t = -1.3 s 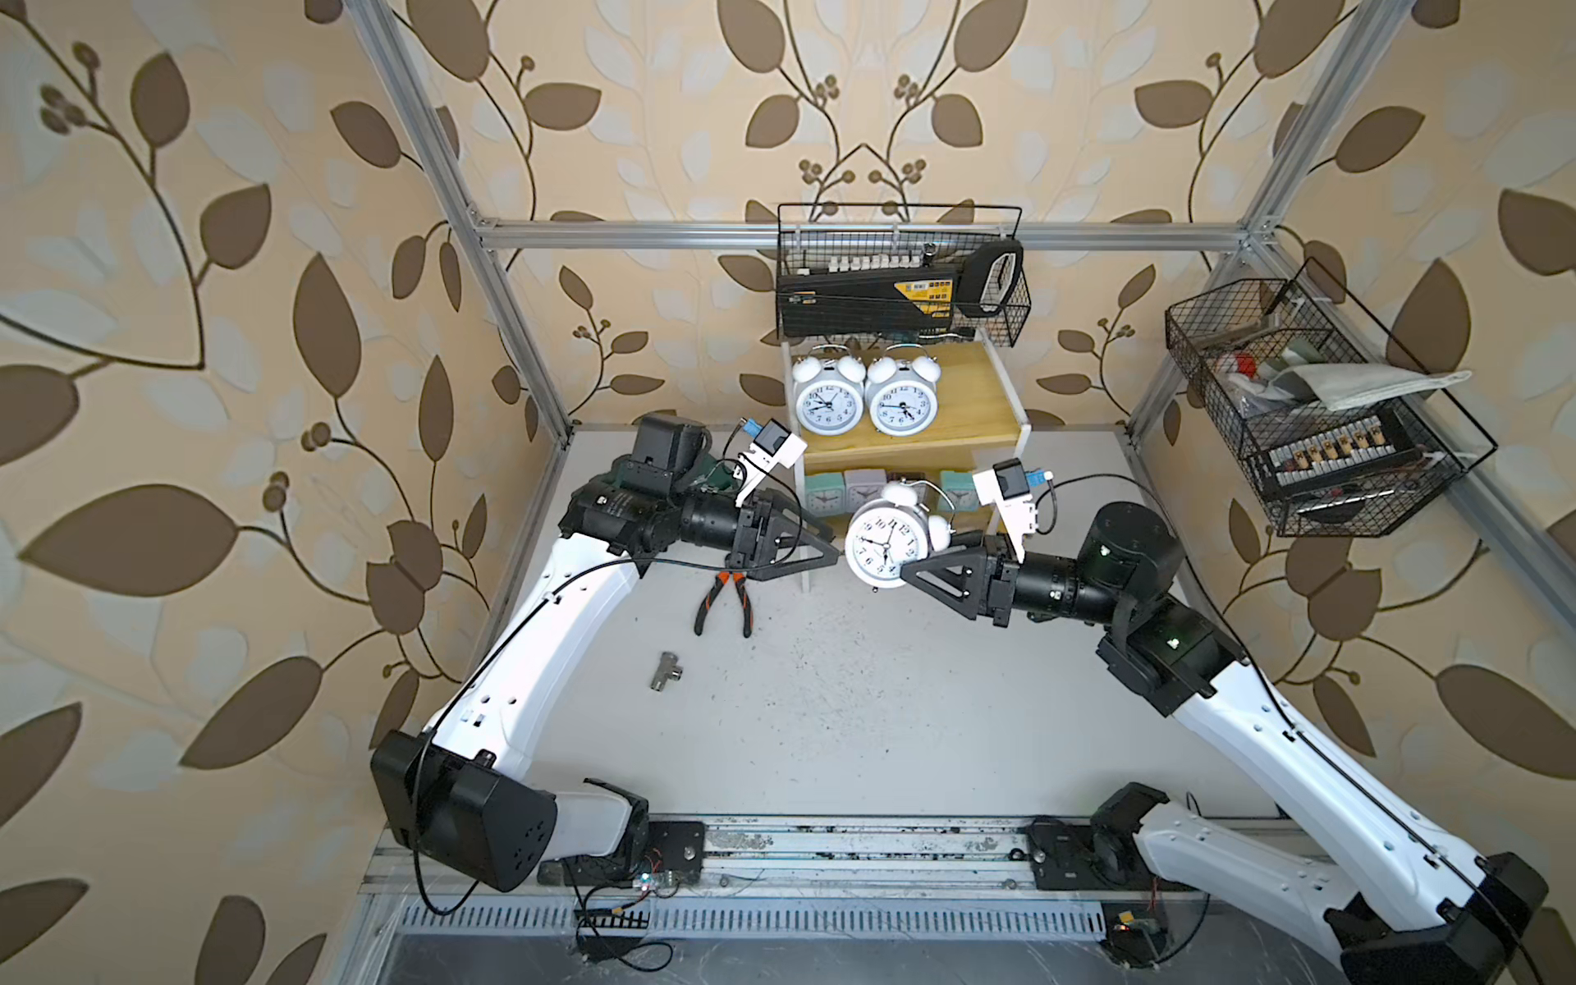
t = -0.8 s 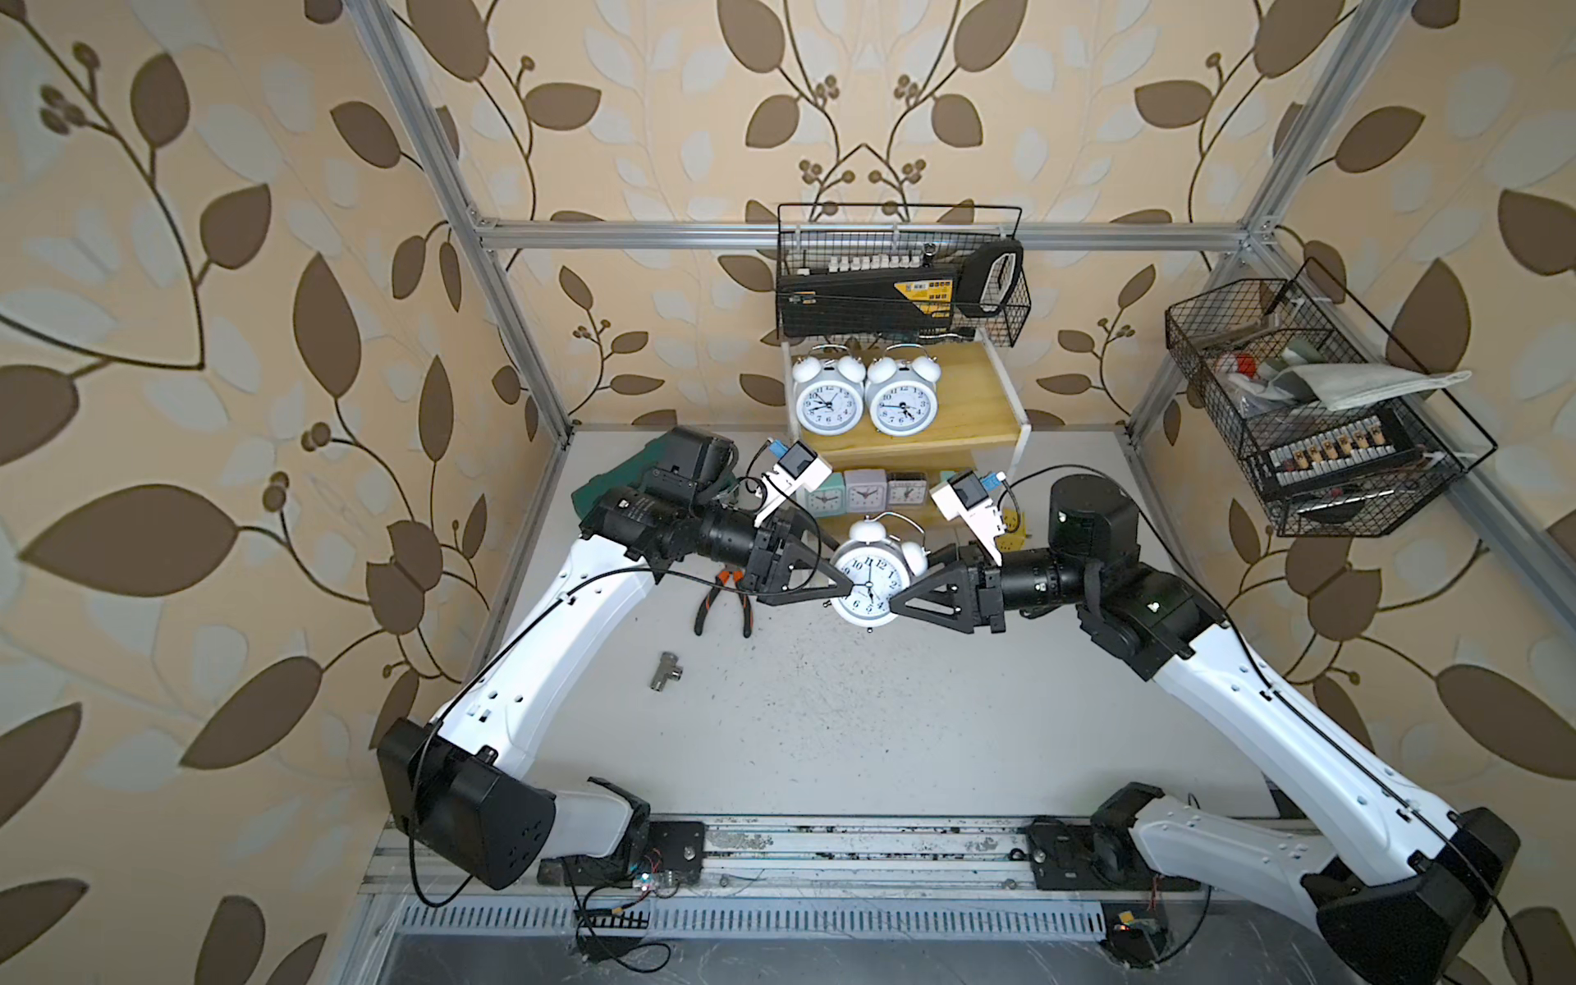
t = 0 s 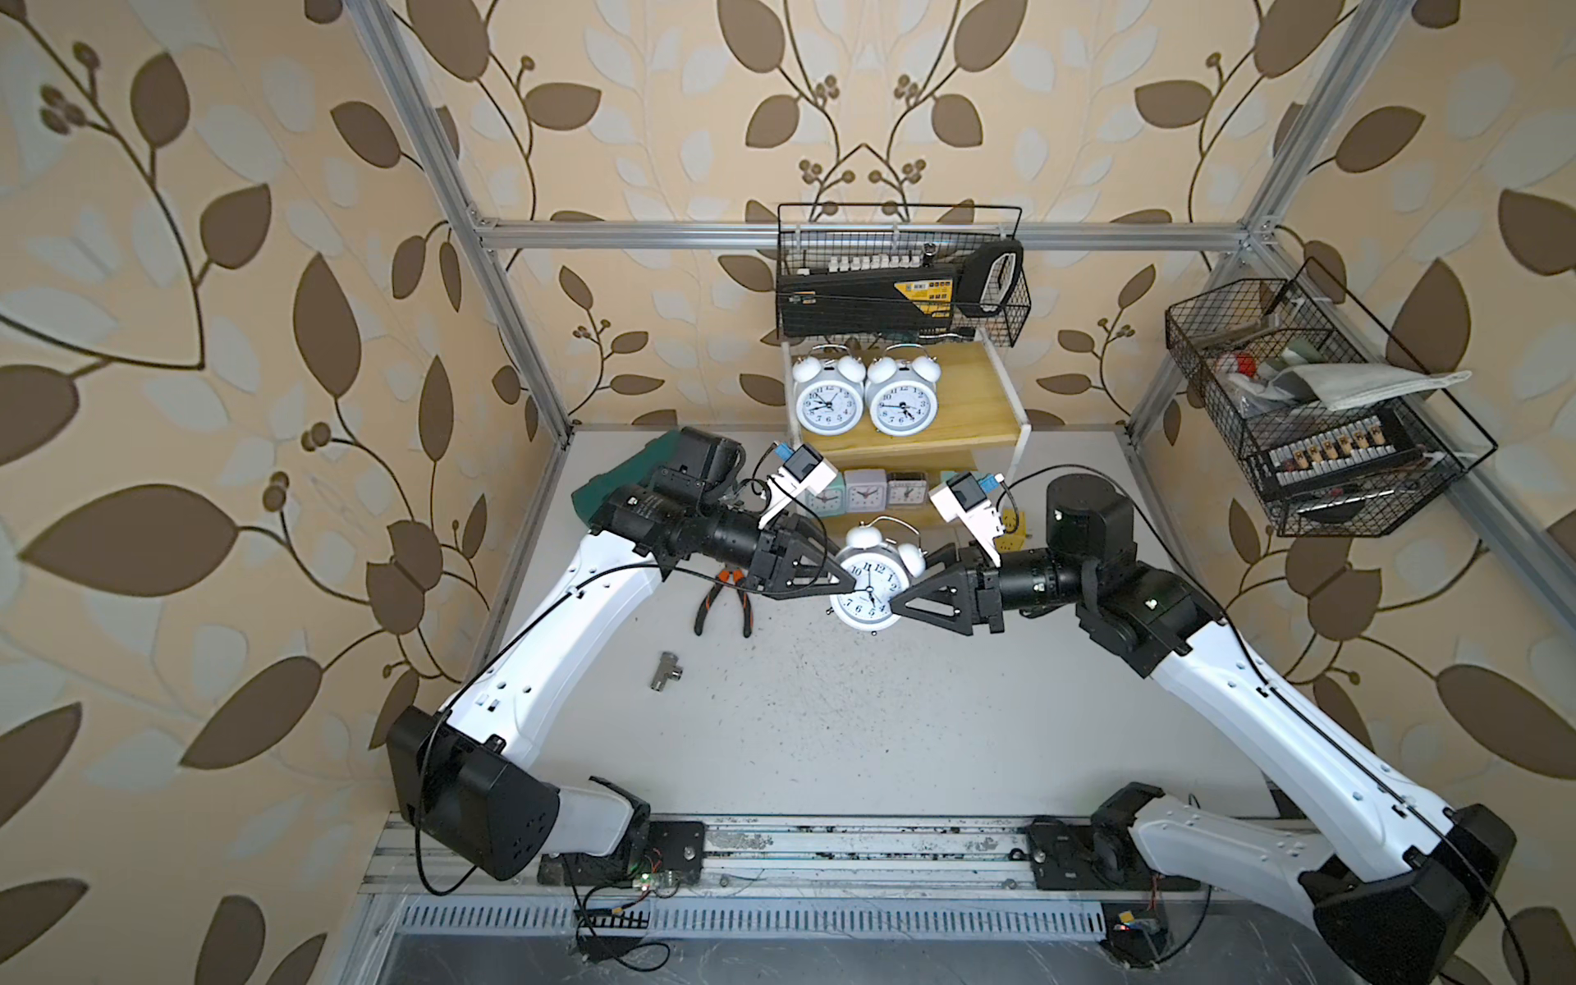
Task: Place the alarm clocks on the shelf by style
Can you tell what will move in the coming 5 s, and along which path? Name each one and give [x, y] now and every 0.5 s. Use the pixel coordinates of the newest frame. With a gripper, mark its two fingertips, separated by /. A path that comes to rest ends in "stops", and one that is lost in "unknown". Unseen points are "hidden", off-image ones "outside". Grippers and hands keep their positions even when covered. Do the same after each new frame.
white twin-bell alarm clock: [877, 579] [877, 570] [877, 569] [938, 490] [981, 424] [1001, 379] [985, 378] [973, 384] stops
robot's left gripper: [854, 568]/[853, 582] [855, 560]/[857, 573] [856, 559]/[858, 572] [829, 548]/[836, 576] [823, 565]/[829, 596] [819, 566]/[825, 596] [815, 565]/[822, 593] [814, 564]/[820, 592] [812, 564]/[819, 592] [810, 563]/[817, 591] [776, 547]/[796, 578]
robot's right gripper: [892, 603]/[891, 586] [892, 586]/[893, 572] [894, 583]/[895, 571] [949, 511]/[954, 496] [1026, 410]/[1033, 396] [1017, 382]/[1024, 369] [997, 387]/[1004, 375] [986, 392]/[995, 377] [985, 395]/[999, 375] [997, 394]/[1012, 375] [1039, 418]/[1080, 404]

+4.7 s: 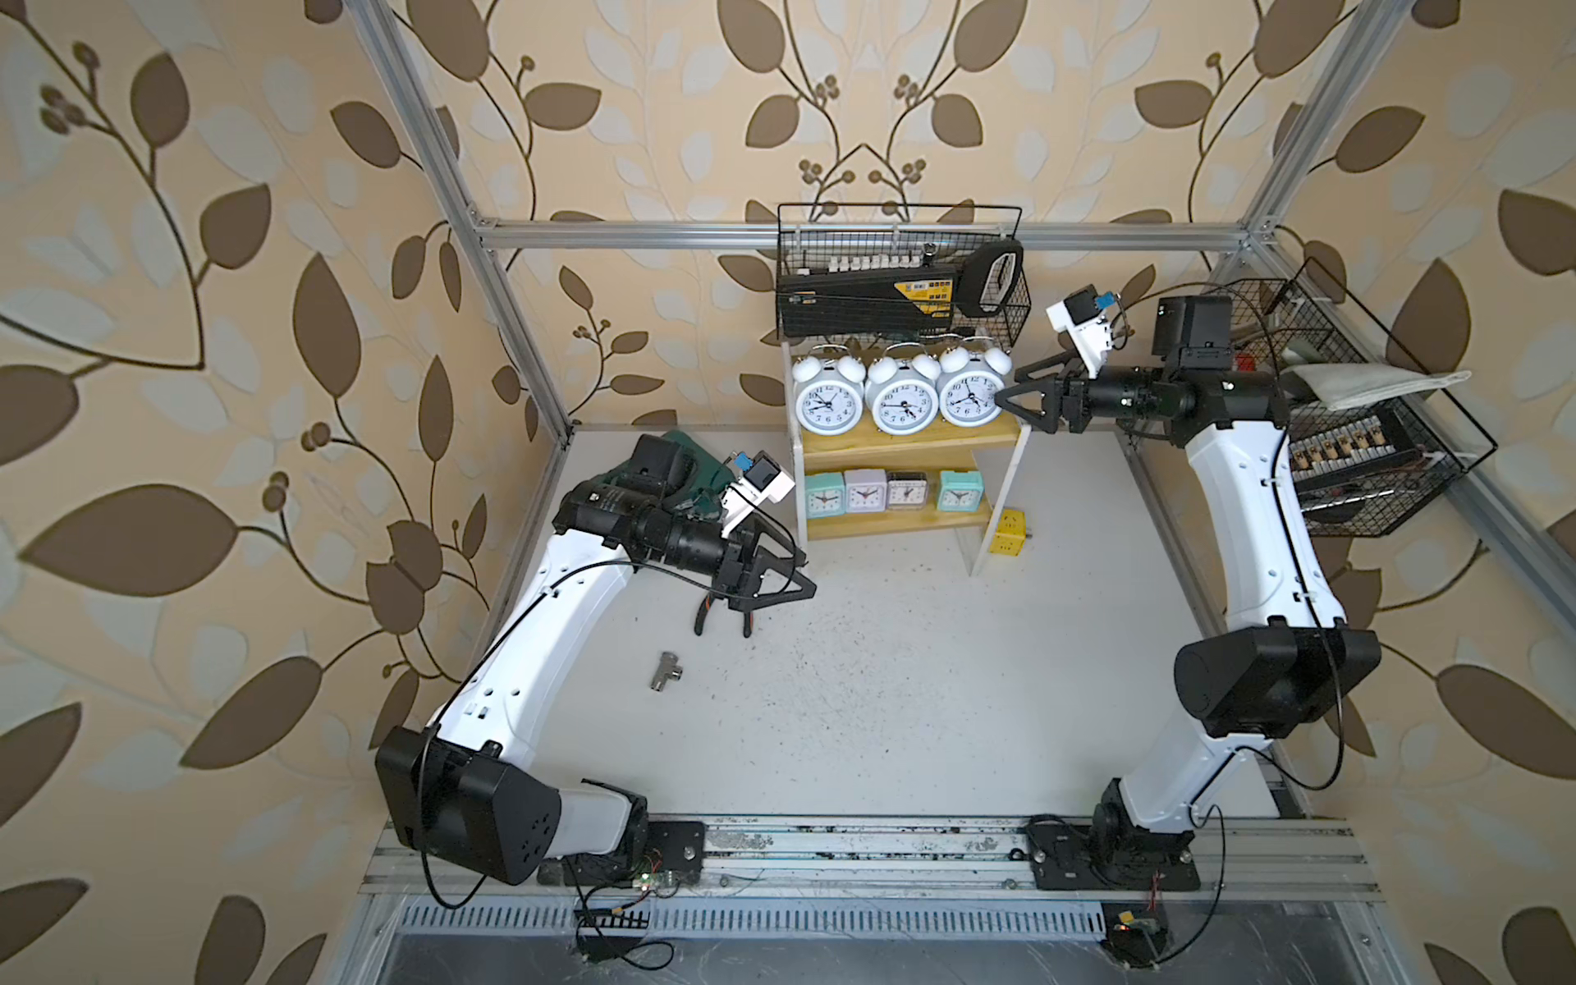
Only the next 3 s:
robot's left gripper: [803, 559]/[813, 589] [746, 547]/[775, 573] [680, 583]/[727, 601] [658, 580]/[707, 591] [643, 581]/[696, 588] [635, 578]/[689, 582] [631, 577]/[686, 579]
robot's right gripper: [998, 395]/[1017, 375] [1059, 444]/[1110, 443] [1055, 546]/[1111, 561] [1052, 568]/[1109, 579] [1037, 566]/[1096, 569] stops

